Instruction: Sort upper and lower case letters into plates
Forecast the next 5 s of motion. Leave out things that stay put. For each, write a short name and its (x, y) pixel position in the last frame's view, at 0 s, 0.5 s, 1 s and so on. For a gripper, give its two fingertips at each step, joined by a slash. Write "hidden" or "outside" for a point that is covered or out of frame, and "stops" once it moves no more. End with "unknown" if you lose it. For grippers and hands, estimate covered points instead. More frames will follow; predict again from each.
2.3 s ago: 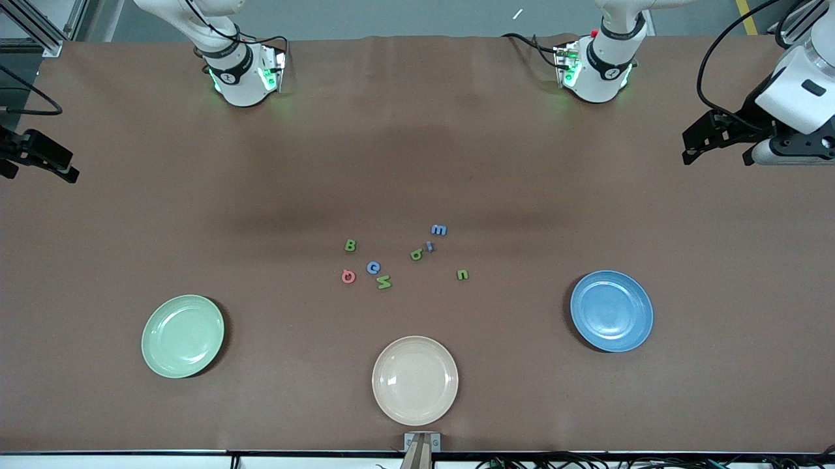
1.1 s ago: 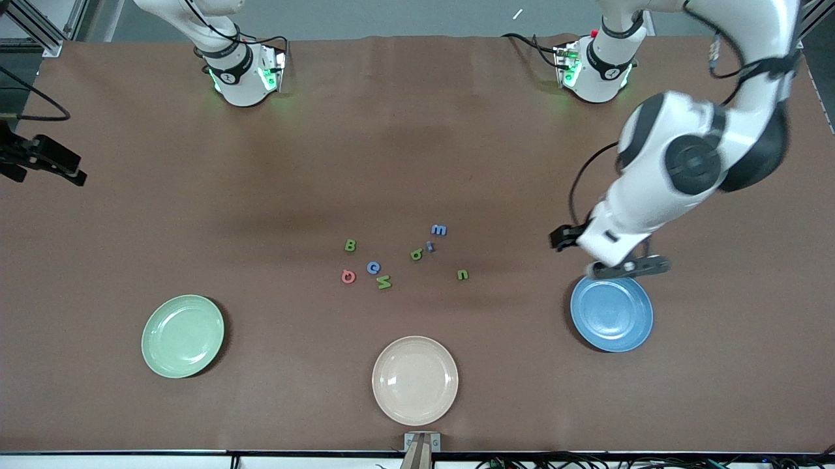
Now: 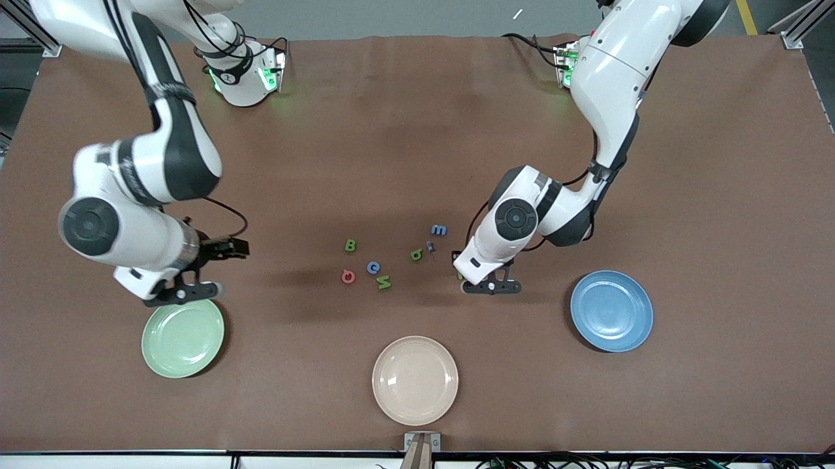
green letter B: (350, 245) hidden hidden hidden hidden hidden hidden hidden hidden hidden (206, 317)
green letter u: (462, 274) hidden hidden hidden hidden hidden (599, 314) stops
robot's left gripper: (462, 267)/(485, 267) (456, 273)/(475, 273) (456, 274)/(473, 273) (466, 284)/(476, 283) (543, 308)/(554, 307) (593, 309)/(604, 308) (556, 305)/(590, 300) (450, 259)/(483, 255) (424, 243)/(447, 239) (426, 246)/(442, 243) (434, 250)/(437, 249)
robot's right gripper: (201, 261)/(243, 254) (282, 268)/(319, 271) (324, 256)/(356, 263) (334, 244)/(363, 251) (346, 246)/(356, 248) (335, 251)/(345, 254) (248, 296)/(259, 296) (193, 314)/(205, 312) (185, 325)/(204, 321) (214, 322)/(241, 319) (294, 290)/(318, 291)

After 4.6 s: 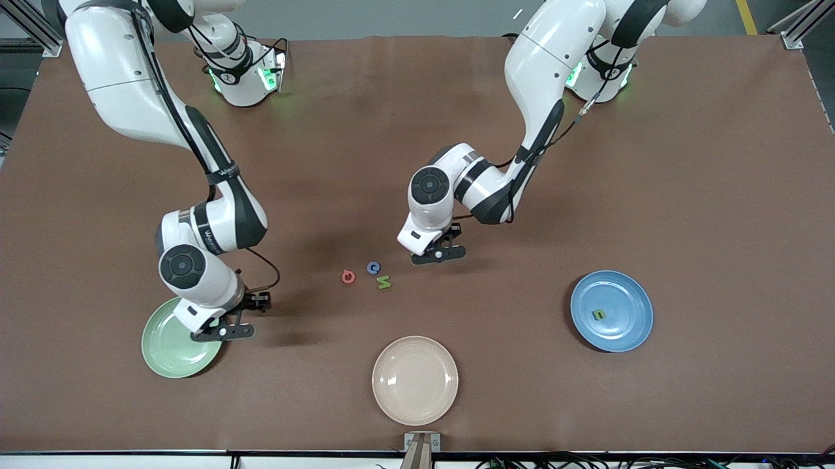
red letter Q: (348, 276) (348, 276) (348, 276) (348, 276) hidden hidden hidden hidden hidden (183, 334) (183, 334)
robot's left gripper: (428, 244)/(438, 243) (442, 259)/(445, 259) (523, 298)/(527, 298) (592, 307)/(596, 307) (589, 304)/(616, 305) (487, 278)/(518, 274) (426, 253)/(451, 249) (402, 256)/(422, 248) (408, 261)/(426, 252) (410, 257)/(427, 249) (412, 252)/(424, 247)
robot's right gripper: (237, 311)/(263, 309) (316, 282)/(341, 284) (333, 278)/(356, 281) (336, 276)/(358, 278) (339, 277)/(352, 278) (270, 309)/(284, 308) (188, 337)/(204, 332) (158, 349)/(186, 338) (210, 334)/(247, 321) (300, 292)/(336, 293) (319, 284)/(354, 287)

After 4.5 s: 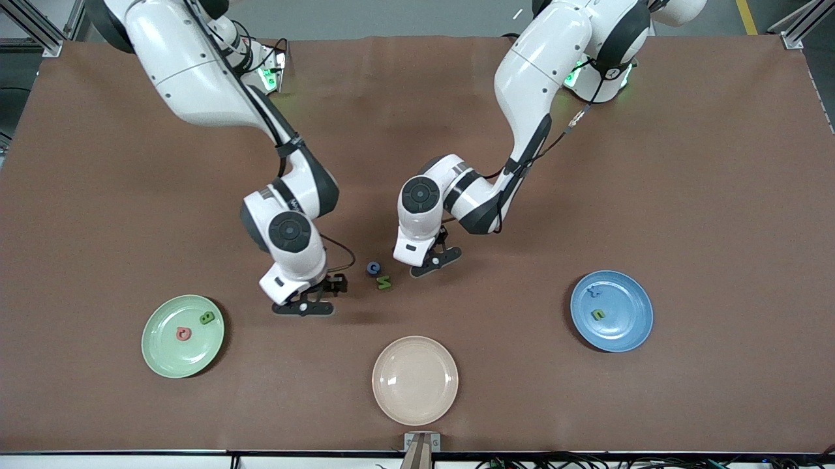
blue letter G: (373, 267) hidden hidden hidden hidden hidden hidden hidden hidden hidden (197, 340)
robot's left gripper: (410, 257)/(427, 249) (412, 252)/(424, 247) (440, 267)/(452, 261) (530, 303)/(545, 300) (583, 309)/(598, 308) (600, 298)/(614, 297) (605, 298)/(619, 297) (602, 302)/(616, 301) (587, 304)/(623, 302) (523, 280)/(561, 274) (452, 248)/(486, 238)
robot's right gripper: (298, 293)/(334, 293) (319, 284)/(354, 287) (326, 281)/(361, 284) (345, 273)/(379, 275) (355, 266)/(386, 269) (364, 268)/(380, 269) (362, 272)/(374, 273) (279, 312)/(292, 311) (194, 333)/(208, 328) (171, 341)/(185, 334) (169, 346)/(192, 334)

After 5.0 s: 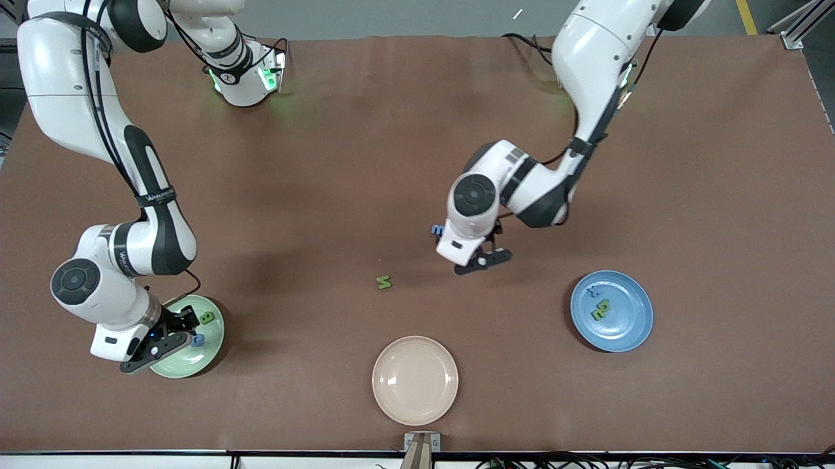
robot's left gripper: (451, 247)/(484, 237) (420, 232)/(451, 225) (419, 228)/(447, 229) (422, 224)/(447, 228) (430, 224)/(442, 226) (442, 229)/(443, 229) (443, 235)/(453, 236) (429, 238)/(448, 241) (427, 240)/(439, 242) (435, 252)/(445, 253) (522, 281)/(533, 283)
robot's right gripper: (168, 346)/(192, 334) (171, 347)/(197, 333) (206, 329)/(231, 320) (246, 316)/(273, 310) (286, 302)/(313, 300) (317, 292)/(347, 292) (349, 284)/(380, 284) (365, 283)/(395, 282) (369, 282)/(398, 280) (376, 281)/(396, 280) (377, 284)/(390, 283)

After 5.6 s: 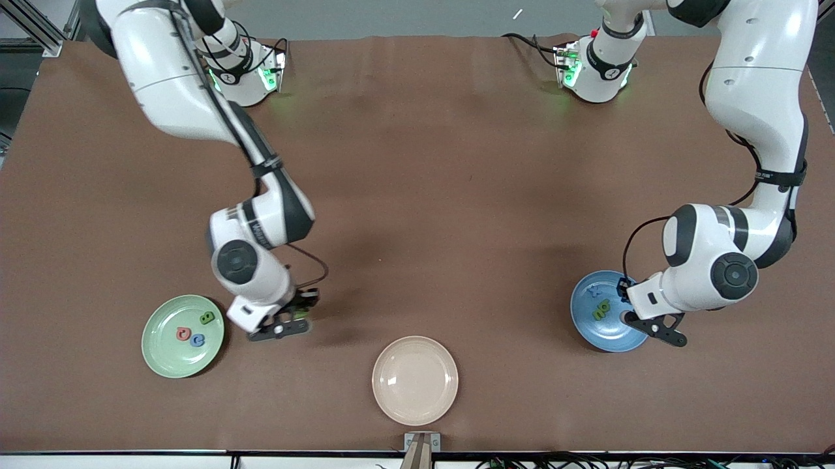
green letter M: (299, 311) (253, 321) (210, 331) stops
robot's left gripper: (625, 300)/(635, 304) (622, 304)/(632, 308) (619, 304)/(629, 309) (611, 304)/(635, 315) (605, 301)/(642, 312) (612, 292)/(653, 292) (671, 290)/(716, 285) (699, 240)/(754, 232) (703, 205)/(759, 195) (741, 154)/(801, 142) (721, 159)/(780, 150)
robot's right gripper: (289, 311)/(303, 309) (197, 332)/(211, 326) (181, 339)/(207, 325) (159, 349)/(198, 330) (116, 316)/(164, 303) (88, 234)/(141, 226) (79, 198)/(132, 195) (65, 187)/(120, 184) (35, 181)/(94, 179) stops

